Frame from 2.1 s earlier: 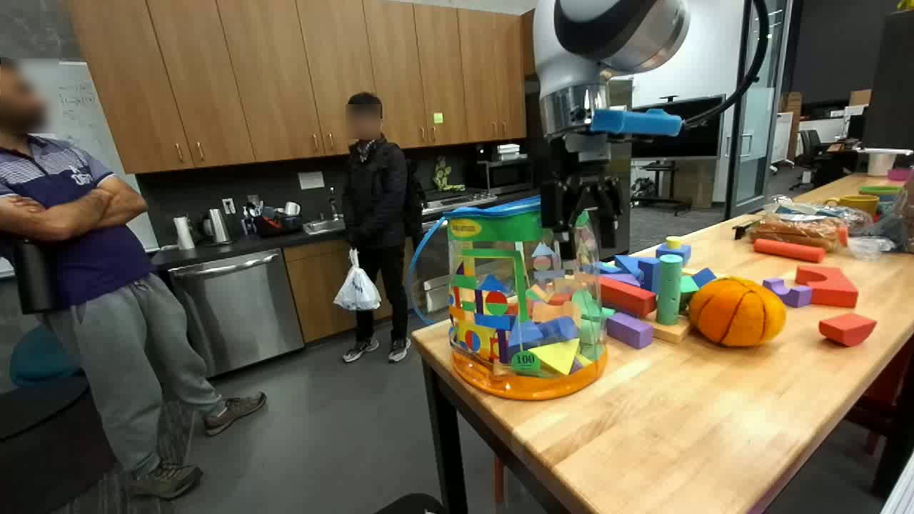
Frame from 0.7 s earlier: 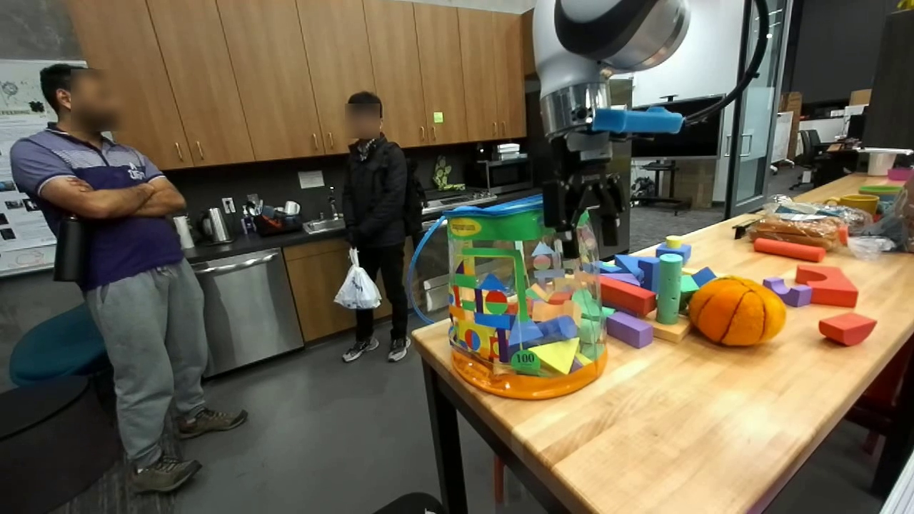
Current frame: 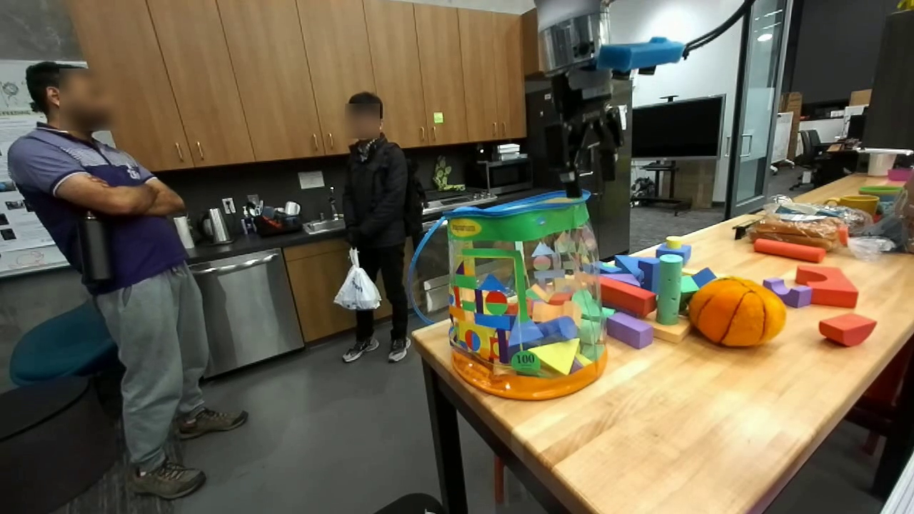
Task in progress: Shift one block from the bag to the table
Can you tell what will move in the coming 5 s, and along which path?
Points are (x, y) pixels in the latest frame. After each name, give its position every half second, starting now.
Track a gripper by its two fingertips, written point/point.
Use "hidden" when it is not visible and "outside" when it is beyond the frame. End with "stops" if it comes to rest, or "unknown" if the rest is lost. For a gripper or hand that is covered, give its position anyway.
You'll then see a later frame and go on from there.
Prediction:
black two-finger gripper: (573, 194)/(608, 180) (539, 153)/(579, 138) (494, 165)/(534, 152) (473, 182)/(514, 169) (469, 200)/(511, 187) (462, 214)/(508, 203) (459, 223)/(509, 216) (465, 232)/(516, 225) (473, 240)/(523, 232) (479, 250)/(529, 241) (484, 262)/(534, 253)

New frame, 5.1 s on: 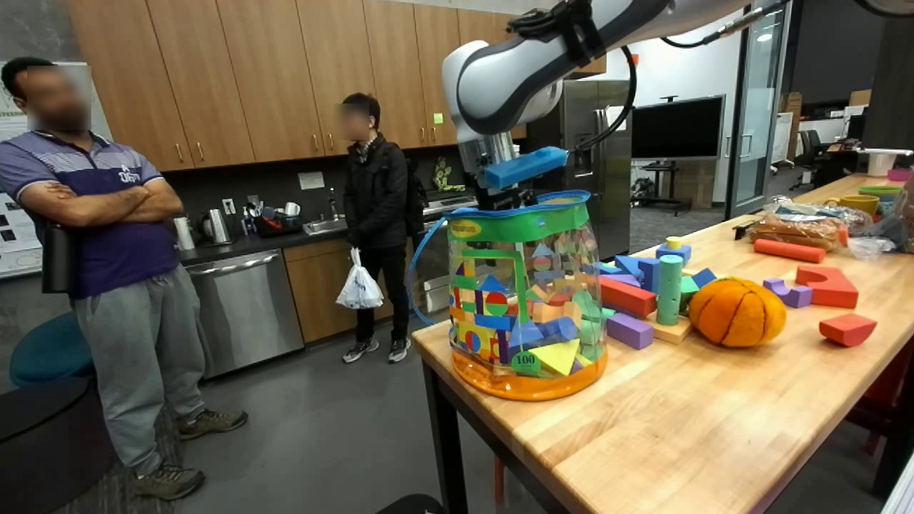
black two-finger gripper: (484, 264)/(534, 254) (476, 268)/(527, 257) (476, 279)/(527, 267) (476, 290)/(527, 278) (479, 300)/(528, 288) (482, 309)/(527, 296) (485, 314)/(525, 301) (488, 312)/(517, 303) (492, 305)/(512, 299) (497, 285)/(516, 278) (501, 265)/(520, 258)

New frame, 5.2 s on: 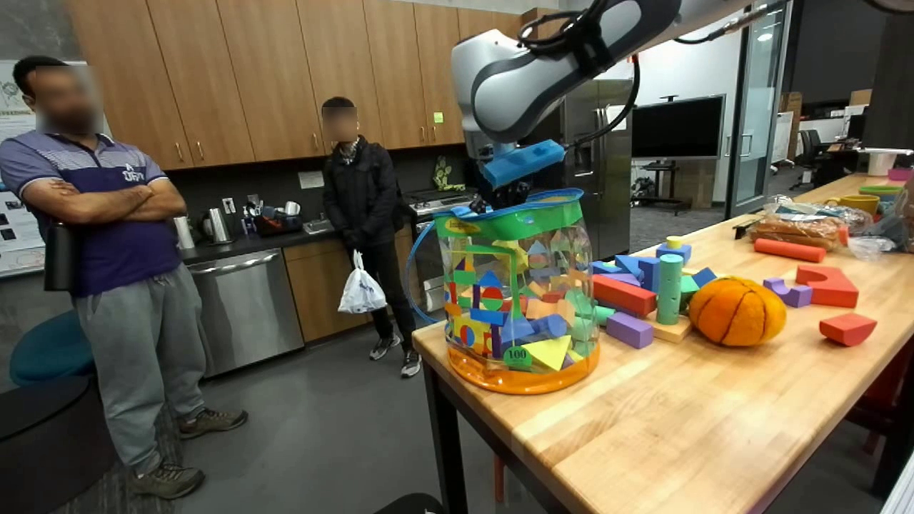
yellow notched foam block: (510, 258) (510, 288) stops
black two-finger gripper: (503, 257)/(521, 250) (512, 236)/(527, 232) (516, 219)/(529, 216) (497, 180)/(543, 177) (497, 182)/(548, 177) (494, 184)/(548, 179) (487, 201)/(538, 197) (480, 220)/(531, 215) (475, 239)/(526, 232) (472, 256)/(522, 248) (471, 260)/(521, 252)

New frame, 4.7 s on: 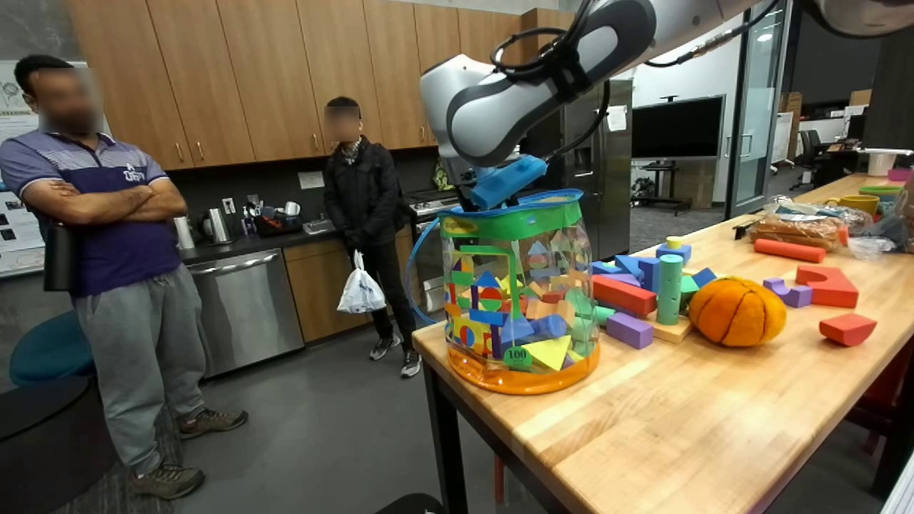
yellow notched foam block: (510, 288) (510, 288) (510, 288) (510, 288) (510, 288) (510, 287) (505, 269) (505, 221) (518, 189) (540, 174) (575, 187)
black two-finger gripper: (471, 261)/(521, 253) (471, 260)/(521, 252) (472, 265)/(521, 256) (477, 290)/(523, 280) (483, 298)/(524, 287) (494, 291)/(515, 284) (493, 271)/(510, 265) (494, 223)/(512, 217) (508, 189)/(524, 185) (528, 172)/(543, 169) (565, 185)/(578, 183)

